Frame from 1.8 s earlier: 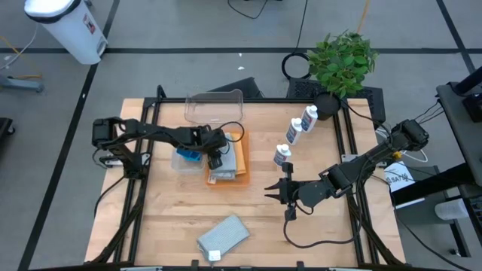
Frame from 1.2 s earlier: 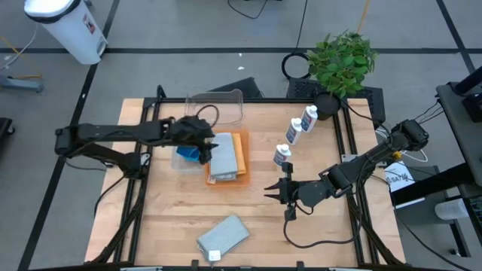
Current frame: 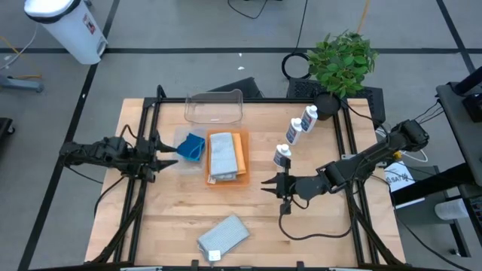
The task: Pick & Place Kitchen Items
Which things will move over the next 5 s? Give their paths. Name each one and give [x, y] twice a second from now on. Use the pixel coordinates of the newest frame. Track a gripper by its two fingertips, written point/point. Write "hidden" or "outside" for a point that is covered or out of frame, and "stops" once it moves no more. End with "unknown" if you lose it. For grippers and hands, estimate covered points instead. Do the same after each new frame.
grey cloth with white tag: [223, 237] [223, 237] [223, 237] [223, 237] [223, 237] [223, 237] [226, 233] [237, 219] stops
robot's left gripper: [179, 151]/[179, 161] [180, 150]/[179, 160] [187, 156]/[186, 166] [188, 157]/[187, 167] [188, 157]/[187, 167] [188, 157]/[187, 167] [188, 157]/[187, 167] [188, 157]/[187, 167] stops
robot's right gripper: [261, 186]/[261, 184] [260, 186]/[260, 183] [257, 185]/[257, 182] [254, 188]/[254, 185] [237, 220]/[235, 206] [230, 227]/[228, 222] [238, 226]/[238, 226] [248, 206]/[248, 206] [251, 203]/[253, 196] [251, 209]/[256, 200] [249, 213]/[254, 205]

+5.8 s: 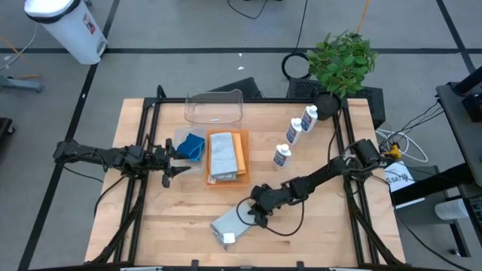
grey cloth with white tag: [234, 223] [240, 213] [242, 210] [239, 212] [237, 217] stops
robot's left gripper: [192, 158]/[191, 168] [190, 157]/[188, 166] [200, 163]/[198, 172] [223, 181]/[220, 191] [241, 200]/[237, 209] [243, 209]/[237, 217] [243, 211]/[238, 219] [245, 209]/[241, 219] [243, 199]/[238, 210] [245, 202]/[241, 213] [243, 209]/[239, 219]

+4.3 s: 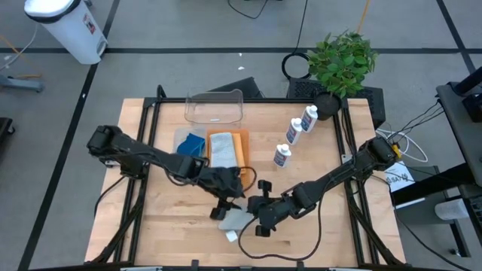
grey cloth with white tag: [236, 219] [237, 218] [237, 218] [234, 212] [229, 196] [224, 176] [225, 178] [228, 176] [228, 167] [226, 159] [224, 154]
robot's left gripper: [245, 199]/[241, 209] [244, 202]/[241, 213] [243, 207]/[240, 217] [242, 208]/[241, 209] [232, 190]/[232, 190] [221, 160]/[220, 161] [220, 176]/[220, 177] [228, 173]/[228, 174] [229, 154]/[229, 155] [226, 142]/[226, 143] [218, 132]/[220, 139]
robot's right gripper: [245, 210]/[245, 210] [244, 210]/[244, 210] [243, 211]/[243, 210] [246, 213]/[246, 213] [257, 232]/[257, 227] [258, 234]/[257, 228] [256, 229]/[255, 224] stops

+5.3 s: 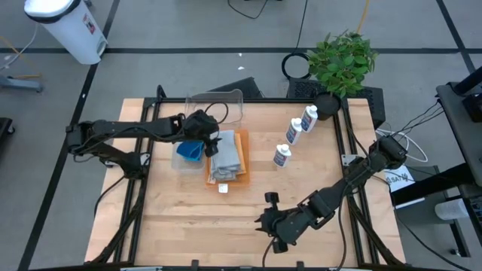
robot's left gripper: [217, 127]/[222, 138] [219, 154]/[220, 165] [222, 146]/[224, 158] [195, 135]/[196, 149] [182, 137]/[183, 151] [189, 138]/[190, 150] [196, 142]/[197, 154] [204, 140]/[205, 151] [213, 136]/[215, 147] [218, 133]/[221, 144] [219, 132]/[222, 144]
robot's right gripper: [255, 228]/[255, 223] [254, 227]/[254, 223] [254, 227]/[254, 223] [259, 223]/[258, 219] [278, 202]/[279, 198] [294, 180]/[296, 177] [291, 172]/[300, 165] [281, 168]/[289, 159] [277, 165]/[283, 156] [276, 162]/[282, 154] [271, 162]/[274, 155]

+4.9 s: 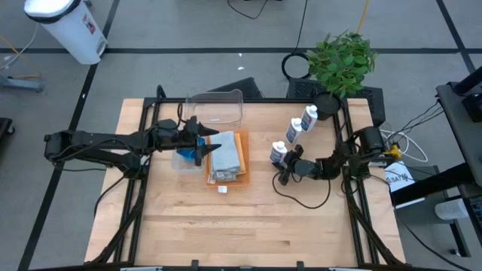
white bottle with blue label: [278, 153] [276, 155] [261, 161] [255, 163] [255, 163] [254, 163] [249, 153] [228, 113] [211, 102] [203, 97] [202, 97]
robot's left gripper: [219, 132]/[222, 144] [220, 131]/[222, 143] [231, 137]/[232, 151] [251, 156]/[249, 170] [252, 152]/[251, 166] [254, 153]/[253, 164] [250, 148]/[250, 154] [215, 96]/[218, 101] [198, 80]/[202, 83] [198, 85]/[201, 88] [193, 82]/[202, 89]
robot's right gripper: [271, 162]/[275, 155] [271, 159]/[272, 156] [259, 166]/[260, 162] [256, 170]/[257, 166] [256, 170]/[256, 166] [256, 170]/[257, 166] [255, 170]/[257, 163] [263, 168]/[266, 157] stops

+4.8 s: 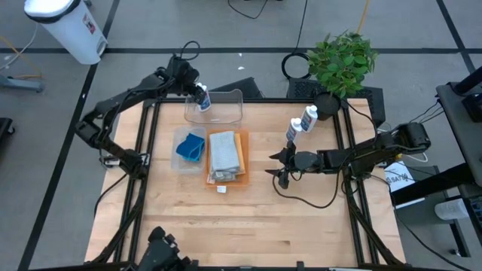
white bottle with blue label: [294, 131] [294, 131] [294, 131] [294, 131] [294, 131] [293, 130] [287, 137] [278, 150] [270, 160] stops
robot's left gripper: [196, 86]/[202, 91] [184, 78]/[196, 87] [194, 101]/[200, 114] [201, 113]/[205, 126] [203, 116]/[206, 130] [203, 117]/[206, 131] [203, 117]/[206, 131] [203, 117]/[206, 130] [206, 122]/[209, 134] [226, 134]/[225, 148] [254, 145]/[251, 163]
robot's right gripper: [264, 168]/[267, 156] [277, 164]/[281, 153] [294, 157]/[301, 150] [293, 150]/[300, 144] [288, 147]/[296, 141] [284, 140]/[292, 135] [284, 138]/[289, 136] [271, 162]/[272, 158] [271, 169]/[271, 164] stops

